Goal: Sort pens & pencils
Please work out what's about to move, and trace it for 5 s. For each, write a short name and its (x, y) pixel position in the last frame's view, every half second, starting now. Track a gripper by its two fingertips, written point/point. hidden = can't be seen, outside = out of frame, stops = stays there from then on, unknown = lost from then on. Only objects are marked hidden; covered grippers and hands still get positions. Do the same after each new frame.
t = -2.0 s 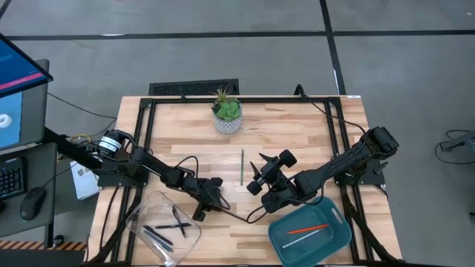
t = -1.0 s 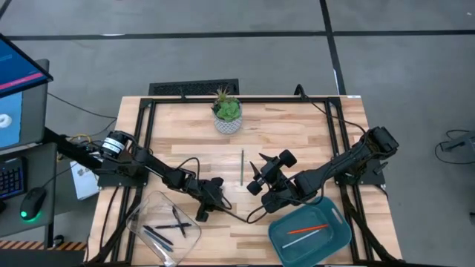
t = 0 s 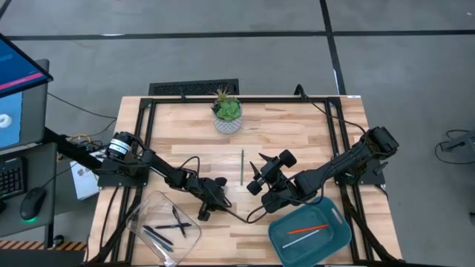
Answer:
robot's right gripper: (251, 162)/(260, 153) (251, 162)/(260, 153) (251, 163)/(259, 154) (251, 163)/(260, 154) (251, 163)/(260, 154) (251, 163)/(260, 154) (251, 163)/(260, 154) (251, 163)/(260, 154) (251, 162)/(260, 154) (264, 167)/(273, 157) (282, 184)/(289, 171)

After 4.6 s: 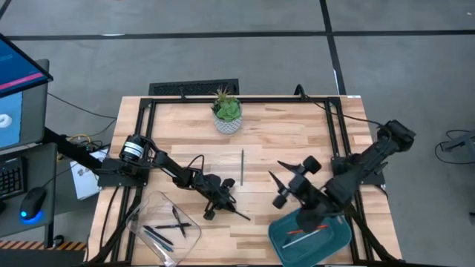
black pencil: (235, 211) (237, 213) (240, 214) (241, 210) (238, 205) (233, 202) (232, 194) (231, 186) (232, 181) (235, 178) (241, 183)
robot's left gripper: (231, 211)/(231, 211) (236, 212)/(235, 213) (238, 213)/(238, 214) (243, 213)/(242, 213) (238, 203)/(238, 204) (229, 200)/(229, 201) (231, 193)/(231, 193) (228, 183)/(228, 183) (230, 176)/(230, 177) (232, 177)/(232, 177) (240, 181)/(240, 181)
robot's right gripper: (268, 170)/(277, 160) (285, 186)/(291, 173) (288, 193)/(294, 179) (288, 193)/(294, 179) (288, 194)/(293, 180) (288, 194)/(293, 180) (282, 185)/(289, 172) (275, 189)/(282, 176) (271, 186)/(277, 174) (277, 170)/(287, 160) (279, 170)/(288, 162)

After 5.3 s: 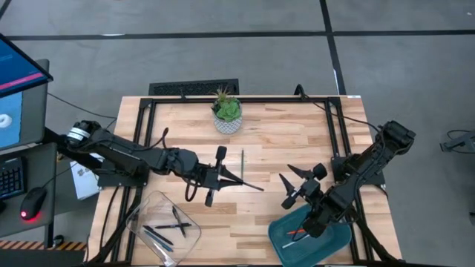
black pencil: (244, 183) (244, 183) (244, 183) (245, 183) (250, 178) stops
robot's left gripper: (242, 181)/(242, 182) (242, 183)/(242, 183) (242, 183)/(242, 184) (242, 183)/(242, 183) (250, 177)/(250, 178) stops
robot's right gripper: (279, 173)/(288, 164) (270, 184)/(278, 173) (258, 188)/(262, 174) (260, 192)/(262, 177) (257, 186)/(260, 171) (257, 185)/(260, 170) (254, 185)/(257, 171) (255, 183)/(257, 173) (255, 179)/(256, 176) stops

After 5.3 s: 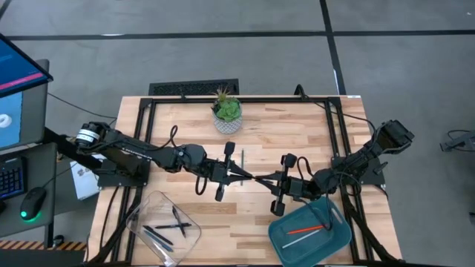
black pencil: (252, 177) (252, 177) (252, 177) (251, 176) (250, 174) (251, 175) (252, 176) (254, 176) (257, 178) (266, 183) (278, 192)
robot's left gripper: (251, 178)/(251, 179) (251, 178)/(251, 179) (252, 178)/(251, 181) (252, 176)/(250, 182) (253, 168)/(252, 175) (252, 169)/(250, 176) (249, 170)/(248, 177) (243, 169)/(241, 176) (241, 167)/(240, 174) (237, 168)/(235, 174) (232, 170)/(231, 177)
robot's right gripper: (255, 179)/(256, 176) (255, 179)/(256, 176) (255, 179)/(256, 176) (255, 179)/(256, 176) (255, 179)/(256, 176) (255, 179)/(256, 176) (258, 181)/(259, 178) (261, 181)/(262, 178) (263, 182)/(263, 179) (270, 186)/(270, 183) (285, 193)/(286, 190)

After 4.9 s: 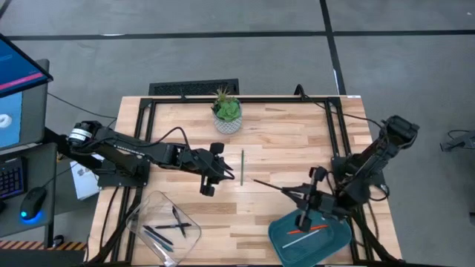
black pencil: (273, 186) (298, 216) (315, 232) (320, 233) (320, 237) (315, 233) (314, 232) (309, 227) stops
robot's right gripper: (281, 191)/(281, 188) (312, 222)/(312, 219) (335, 236)/(335, 233) (334, 235)/(334, 231) (327, 239)/(327, 235) (318, 233)/(317, 229) (318, 232)/(317, 228) (318, 231)/(317, 226) (310, 214)/(310, 209) (288, 185)/(290, 181) (279, 167)/(282, 164)

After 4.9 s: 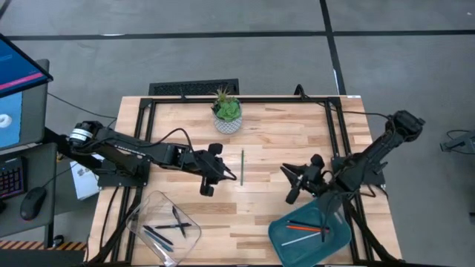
robot's left gripper: (230, 171)/(229, 177) (230, 173)/(228, 178) (233, 164)/(233, 169) (238, 160)/(240, 165) (244, 165)/(246, 170) (239, 158)/(242, 161) (237, 157)/(240, 161) (239, 163)/(242, 167) (244, 169)/(246, 174) (244, 170)/(245, 173) (246, 177)/(246, 178)

